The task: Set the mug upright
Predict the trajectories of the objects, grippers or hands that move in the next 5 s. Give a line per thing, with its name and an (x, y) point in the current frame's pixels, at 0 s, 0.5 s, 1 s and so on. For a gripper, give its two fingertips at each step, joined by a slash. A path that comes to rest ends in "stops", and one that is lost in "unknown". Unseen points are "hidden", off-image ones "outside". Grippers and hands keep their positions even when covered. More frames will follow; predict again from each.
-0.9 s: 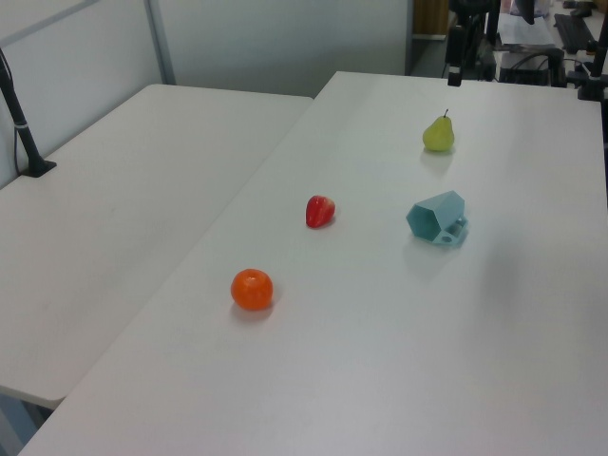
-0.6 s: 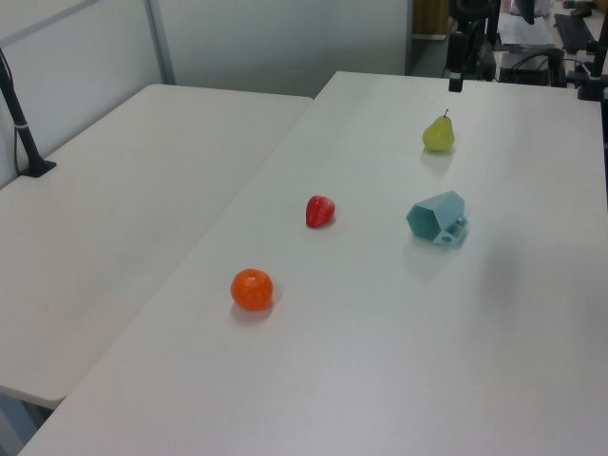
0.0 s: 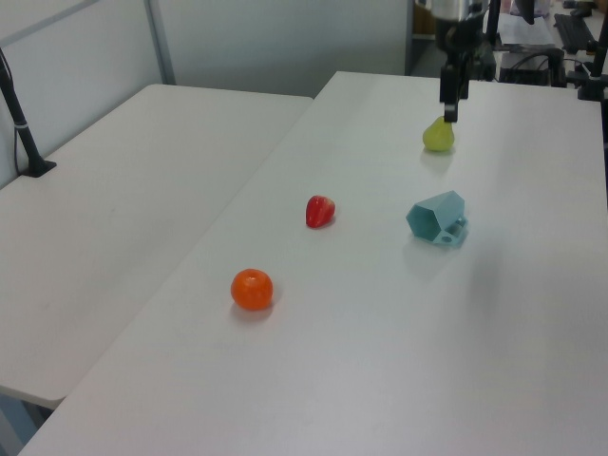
teal hexagonal mug: (438, 218) (438, 218) (438, 218) (440, 219) (444, 218) (448, 210) (439, 203) (396, 212) (390, 229) stops
black robot gripper: (450, 122)/(462, 99) (437, 179)/(427, 170) (423, 213)/(413, 203) (430, 229)/(416, 217) (443, 228)/(429, 217) (440, 216)/(429, 206) (432, 206)/(421, 197) (396, 202)/(390, 197) (392, 216)/(391, 204) (398, 202)/(406, 179) (413, 158)/(427, 132)

